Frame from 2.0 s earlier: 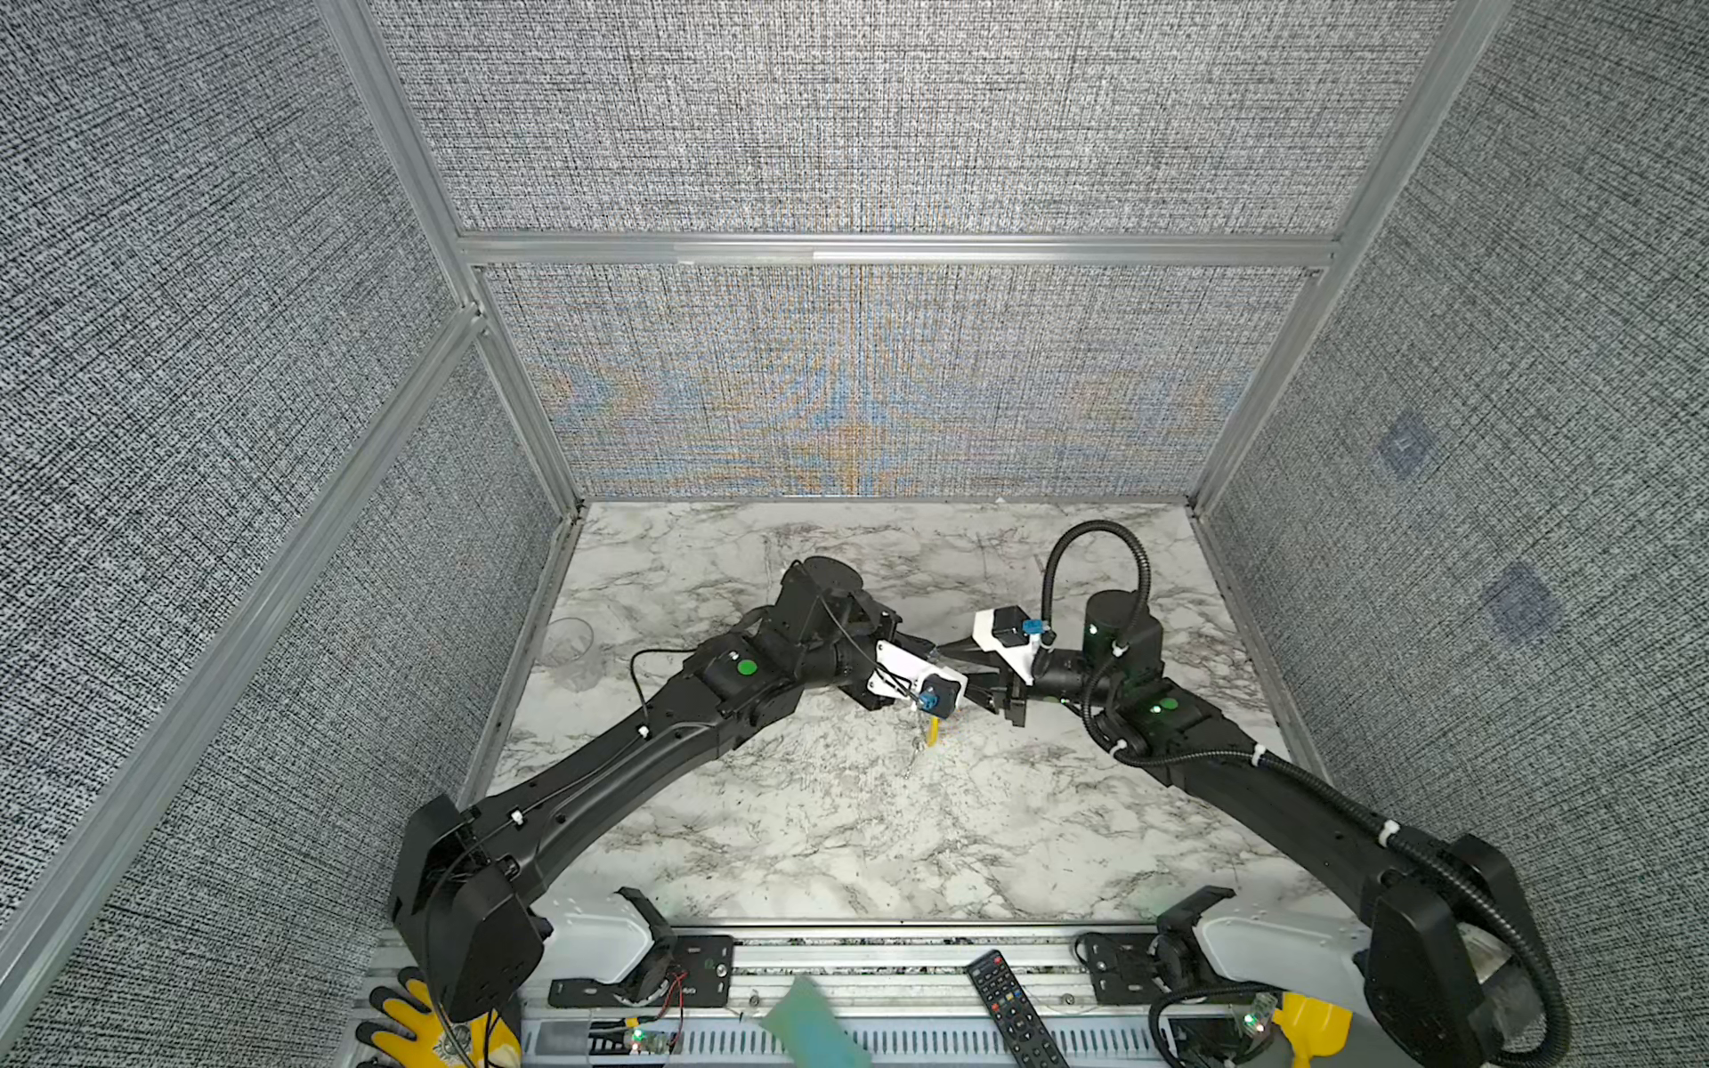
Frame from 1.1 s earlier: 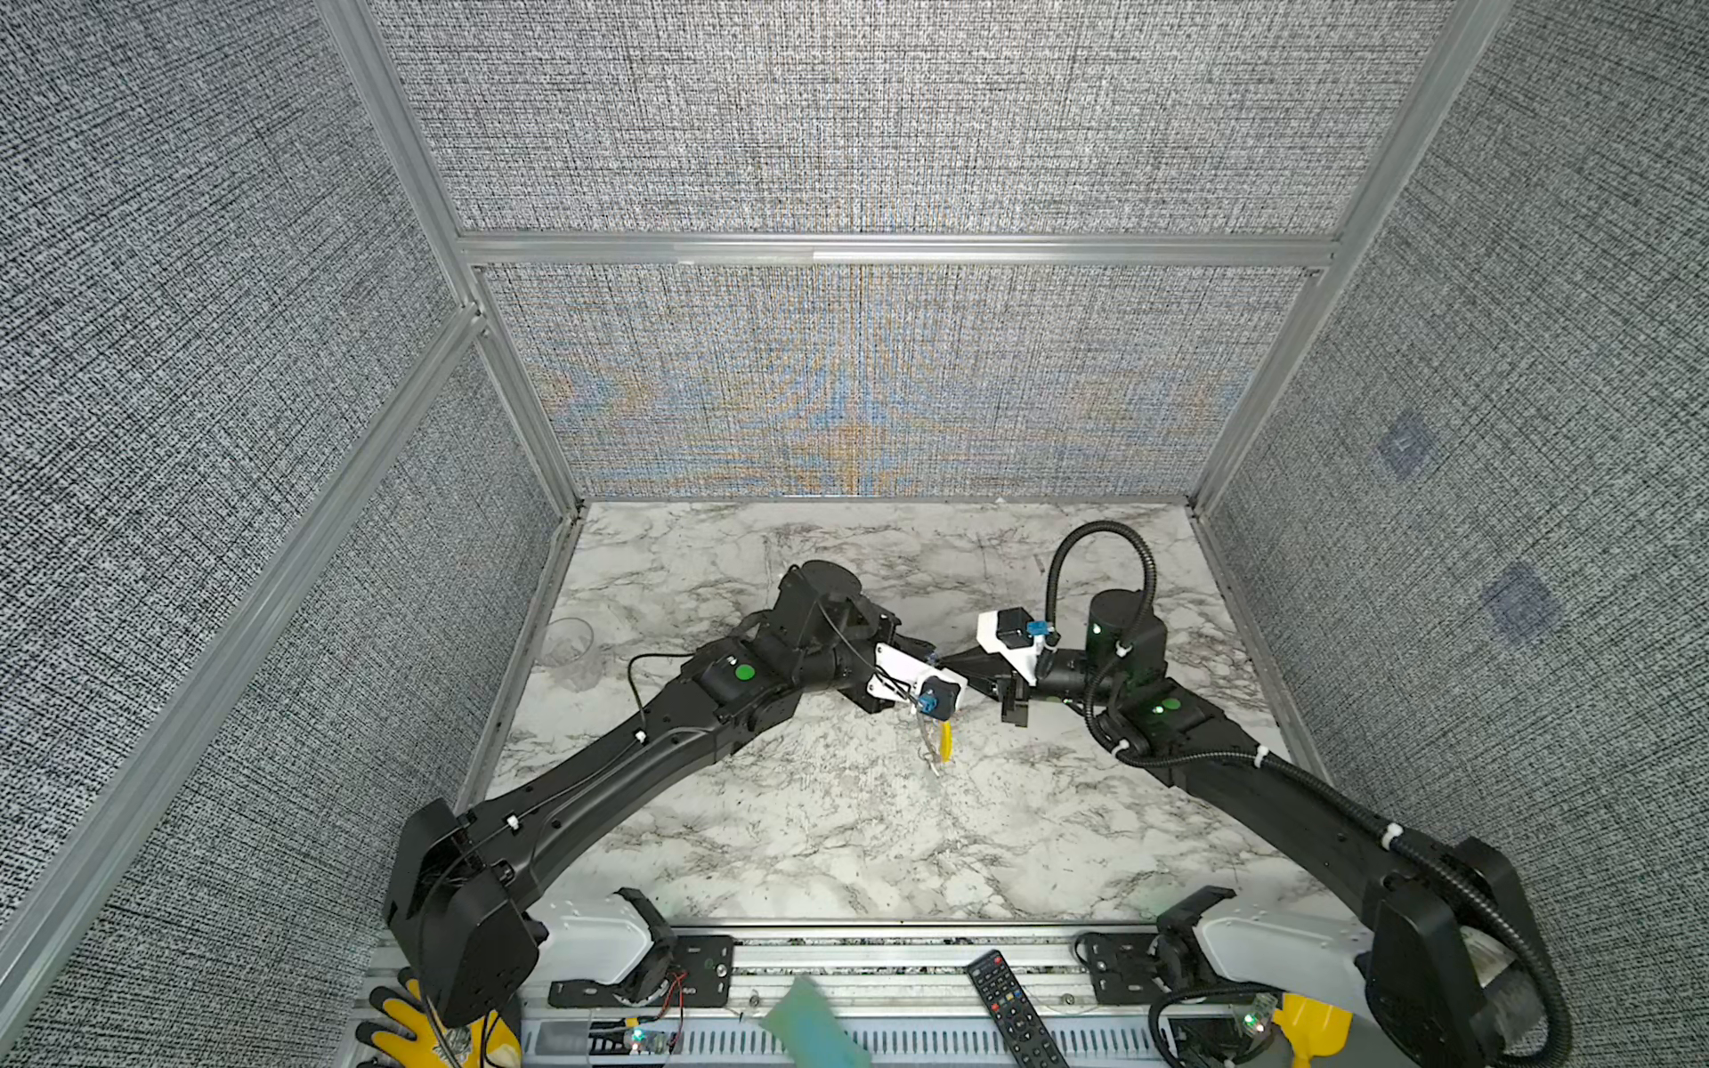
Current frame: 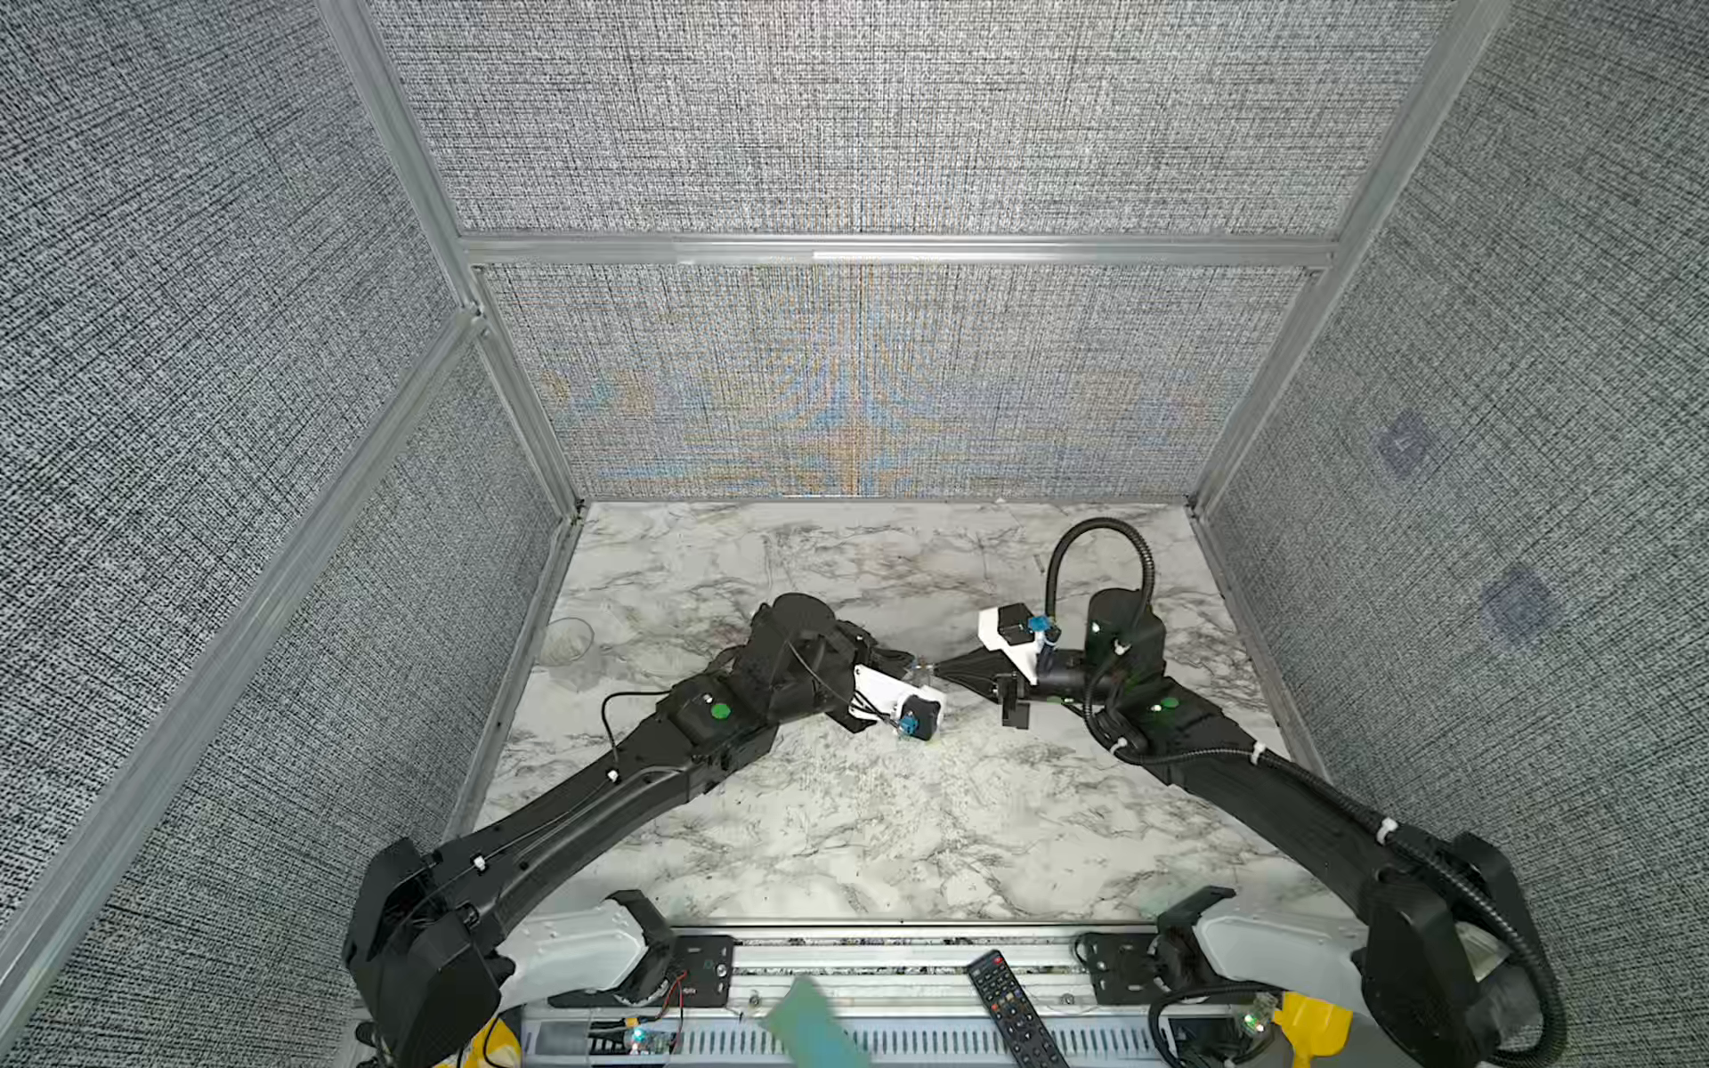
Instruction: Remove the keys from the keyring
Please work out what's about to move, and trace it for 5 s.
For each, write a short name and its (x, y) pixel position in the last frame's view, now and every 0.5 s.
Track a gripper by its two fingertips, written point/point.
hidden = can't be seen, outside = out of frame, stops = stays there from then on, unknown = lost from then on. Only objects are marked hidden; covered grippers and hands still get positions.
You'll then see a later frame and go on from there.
large metal keyring with yellow sleeve: (921, 700) (914, 692) (925, 690) (932, 664) (932, 681) (932, 700) (913, 678) (876, 678) (867, 676) stops
key with mint green head: hidden hidden (920, 751) (931, 723) (926, 740) (919, 745) (905, 740) (898, 733) stops
robot's left gripper: (909, 657)/(909, 659) (911, 654)/(911, 657) (918, 655)/(918, 658) (911, 661)/(911, 664) (849, 675)/(851, 676) (803, 694)/(805, 695) (779, 698)/(783, 699) (744, 661)/(774, 663) (757, 643)/(787, 651) (773, 632)/(803, 644) (777, 637)/(806, 650)
robot's right gripper: (936, 666)/(936, 665) (935, 656)/(935, 654) (936, 639)/(936, 638) (945, 626)/(945, 625) (955, 646)/(956, 645) (945, 658)/(945, 657) (903, 630)/(904, 629) (844, 634)/(845, 633) (836, 620)/(853, 599) (897, 705)/(922, 680) (881, 719)/(911, 695)

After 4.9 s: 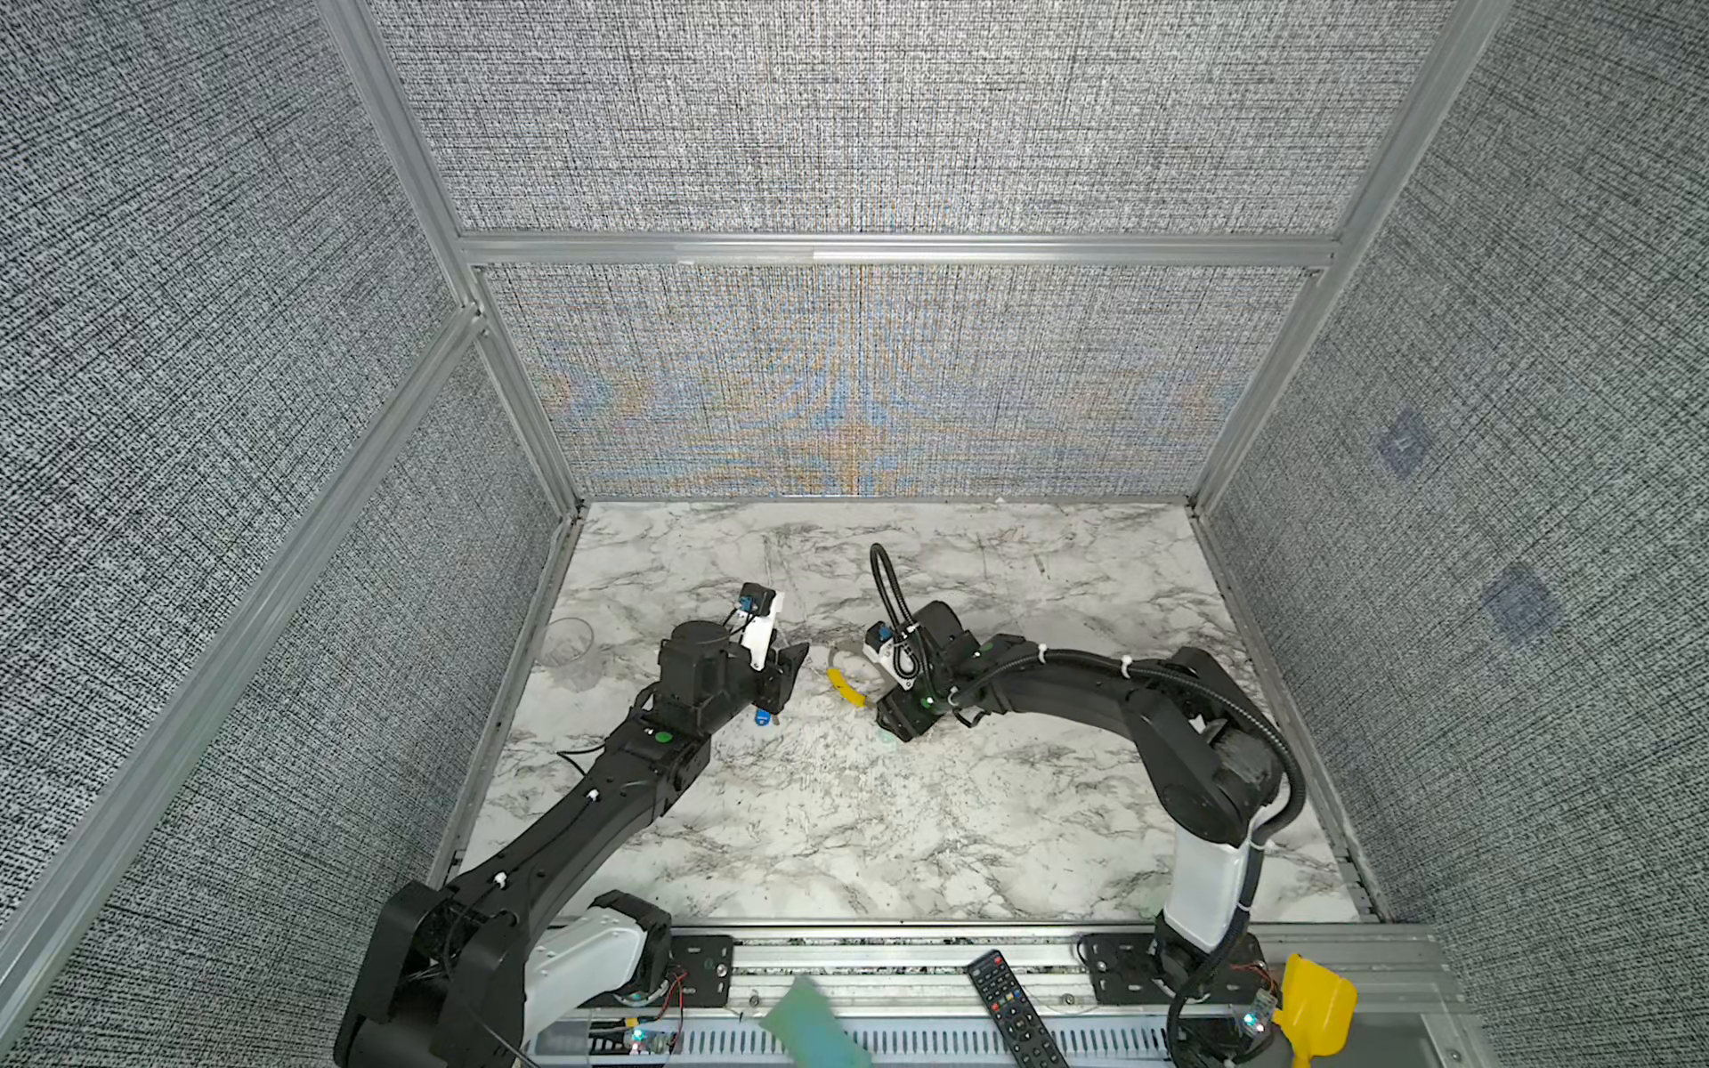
large metal keyring with yellow sleeve: (863, 676) (860, 676) (860, 676) (860, 676) (860, 676) (864, 678) (874, 680) (880, 684) (883, 684) (890, 673) (924, 689)
key with mint green head: (894, 726) (894, 726) (894, 726) (894, 726) (897, 724) (909, 720) (914, 718) (916, 719) (916, 721) (922, 691) (921, 676)
robot's left gripper: (777, 634)/(806, 647) (780, 641)/(808, 654) (785, 644)/(812, 658) (785, 642)/(813, 656) (787, 640)/(814, 655) (852, 672)/(862, 690) (879, 702)/(880, 716) (883, 694)/(884, 707) (892, 702)/(892, 703) (898, 674)/(898, 675) (906, 653)/(906, 654)
robot's right gripper: (881, 721)/(911, 696) (903, 730)/(924, 711) (906, 729)/(929, 707) (876, 713)/(909, 689) (905, 728)/(933, 705) (944, 706)/(961, 690) (982, 703)/(996, 691) (987, 709)/(998, 699) (991, 708)/(997, 702) (995, 694)/(1001, 688) (968, 688)/(977, 672)

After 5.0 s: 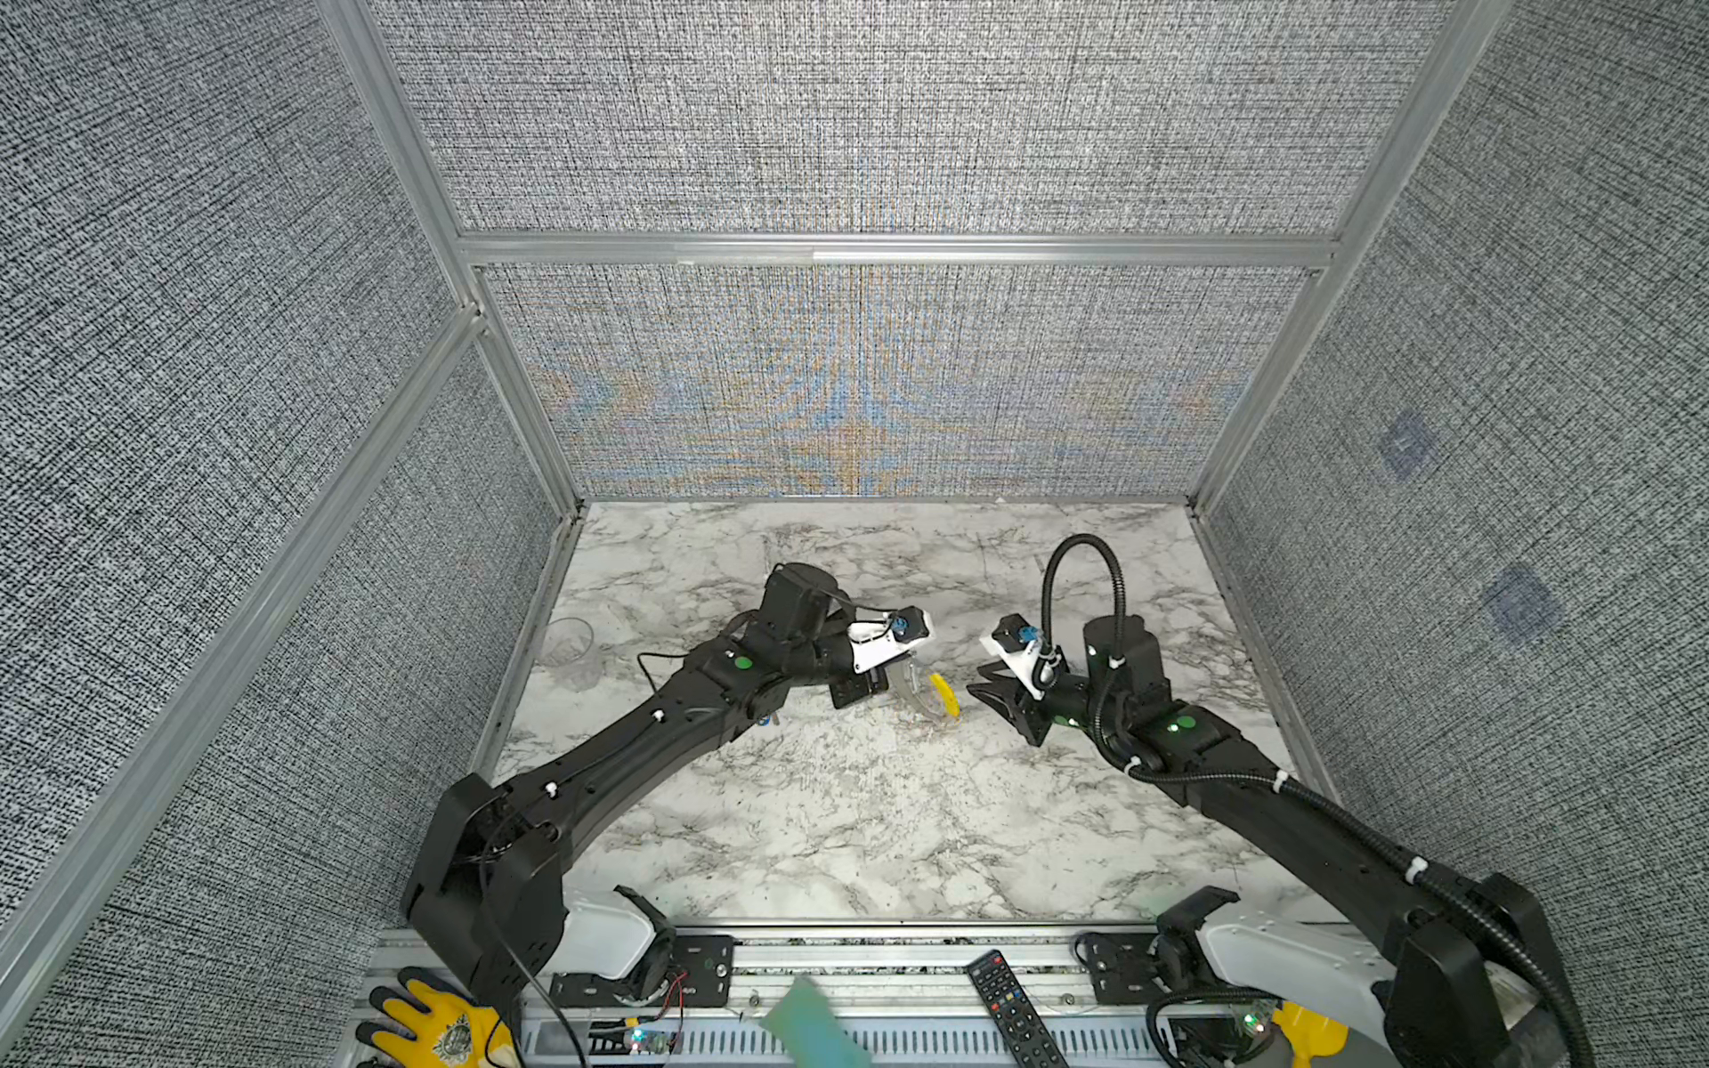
large metal keyring with yellow sleeve: (924, 689) (921, 732) (916, 726) (905, 718) (903, 718) (911, 731) (913, 737) (945, 744) (926, 739) stops
key with mint green head: (921, 676) (919, 700) (924, 705) stops
robot's left gripper: (906, 653)/(906, 654) (911, 679)/(911, 679) (921, 682)/(922, 683) (926, 690)/(926, 690) (925, 693)/(925, 694) (927, 697)/(927, 697) (927, 700)/(928, 701) (929, 704)/(929, 704) (930, 699)/(930, 700) (927, 697)/(927, 698) (916, 687)/(916, 688)
robot's right gripper: (968, 688)/(977, 672) (938, 702)/(947, 677) (920, 727)/(928, 696) (913, 727)/(918, 705) (909, 725)/(912, 712) (921, 730)/(929, 701) (930, 726)/(938, 702) (918, 727)/(923, 708) (916, 723)/(920, 709) (919, 719)/(920, 717) (929, 706)/(929, 703)

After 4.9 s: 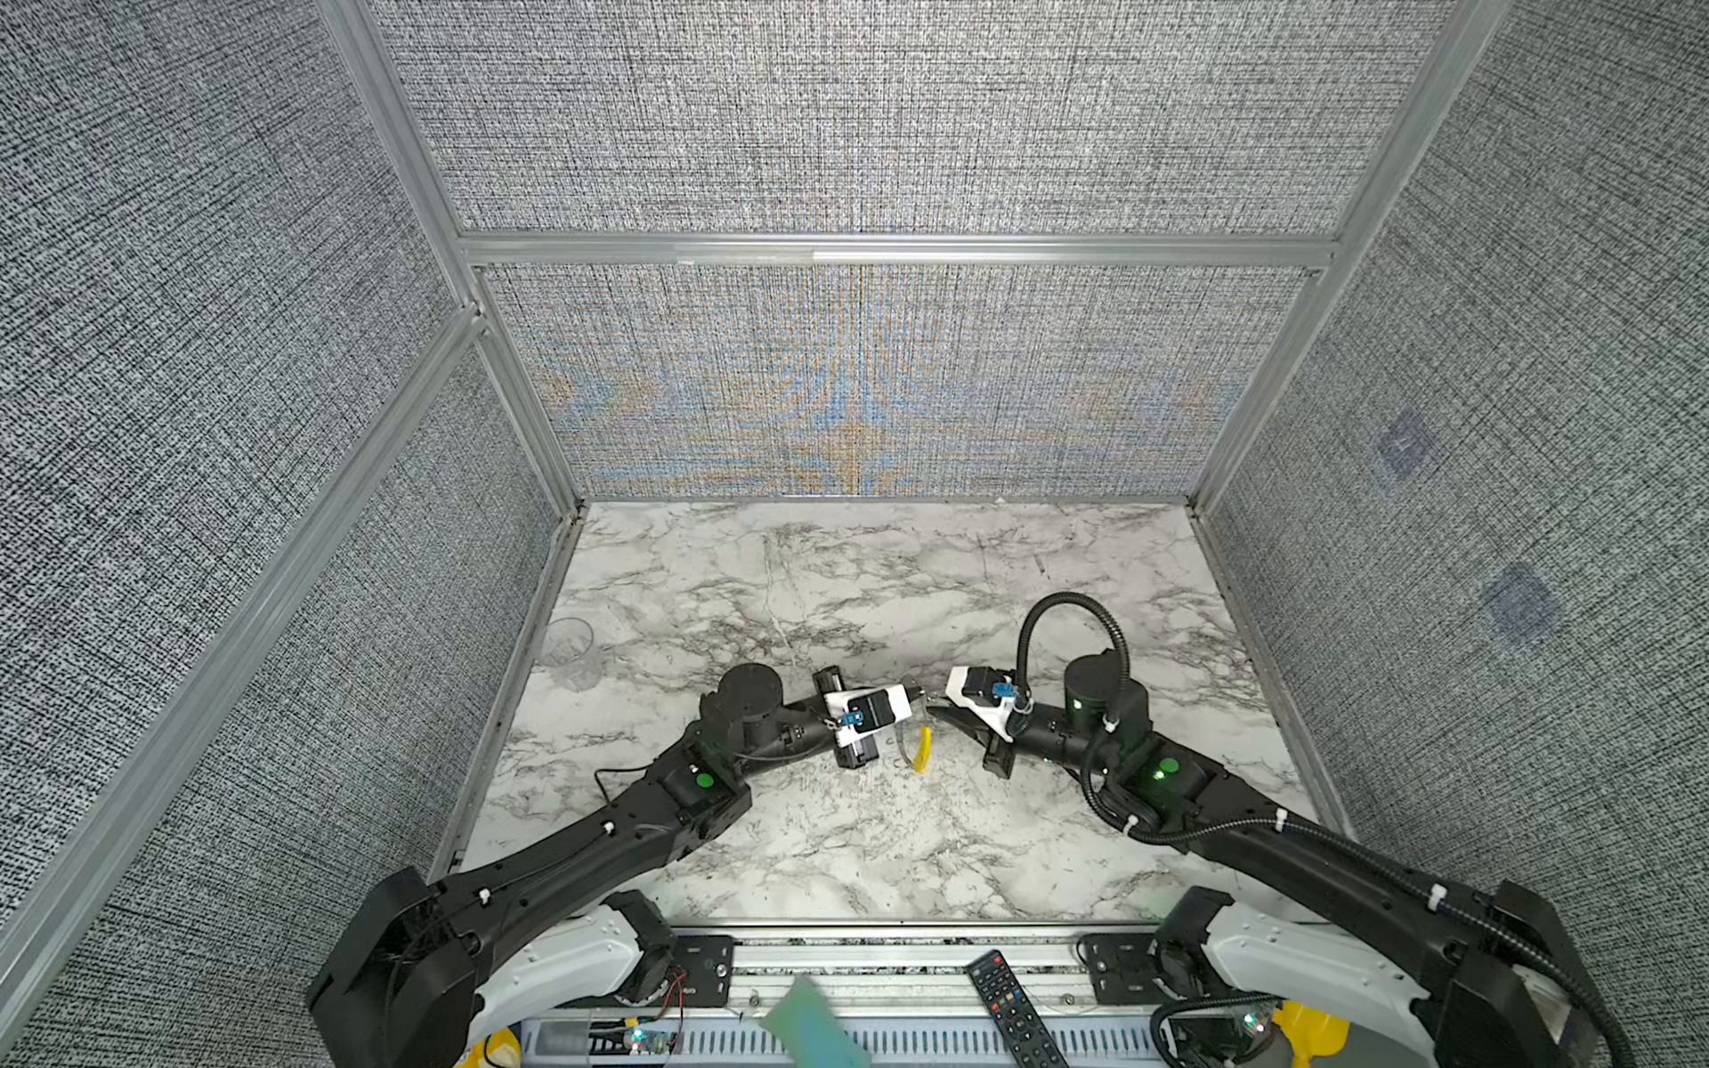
large metal keyring with yellow sleeve: (913, 734) (923, 727) (935, 722) (928, 719) (910, 711) (917, 715) (928, 713) (940, 702) (948, 684) (935, 689) (935, 694)
robot's left gripper: (917, 688)/(918, 688) (913, 679)/(913, 680) (915, 673)/(916, 673) (916, 671)/(916, 672) (913, 668)/(913, 669) (915, 673)/(916, 673) (914, 668)/(915, 668) (926, 653)/(926, 654) (899, 640)/(915, 662) (879, 614)/(898, 642) (909, 635)/(922, 664)
robot's right gripper: (928, 706)/(929, 703) (935, 692)/(936, 690) (937, 683)/(938, 681) (925, 694)/(926, 691) (935, 684)/(936, 681) (934, 685)/(935, 682) (942, 672)/(944, 670) (954, 645)/(955, 642) (955, 640)/(956, 637) (941, 649)/(941, 646) (939, 645)/(939, 643)

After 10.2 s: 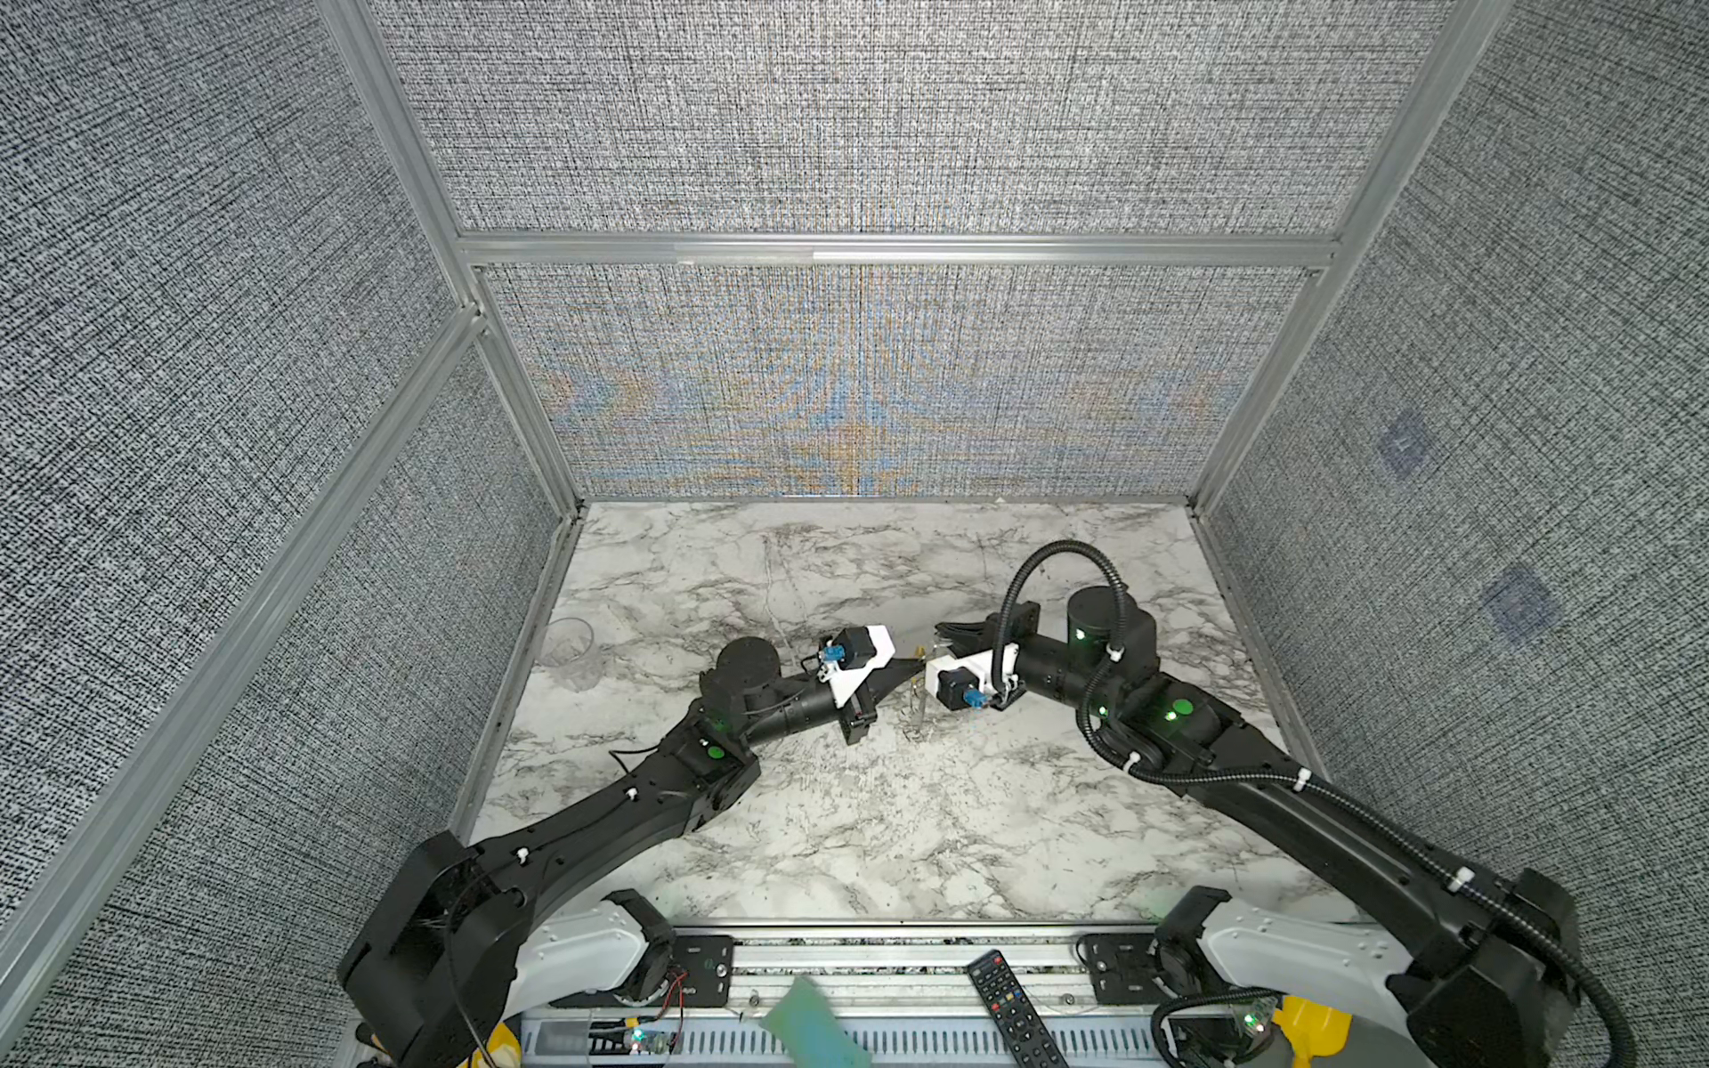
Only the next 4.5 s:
robot's left gripper: (921, 664)/(922, 665) (920, 664)/(921, 665) (910, 645)/(921, 667) (901, 639)/(912, 663) (898, 632)/(908, 657) (916, 655)/(923, 682) (922, 665)/(927, 688) stops
robot's right gripper: (939, 627)/(940, 624) (937, 627)/(937, 625) (932, 625)/(932, 623) (931, 639)/(931, 637) (929, 652)/(928, 650) (927, 660)/(926, 658) (923, 660)/(923, 658) (923, 662)/(923, 660) (926, 653)/(926, 651) (930, 649)/(930, 646)

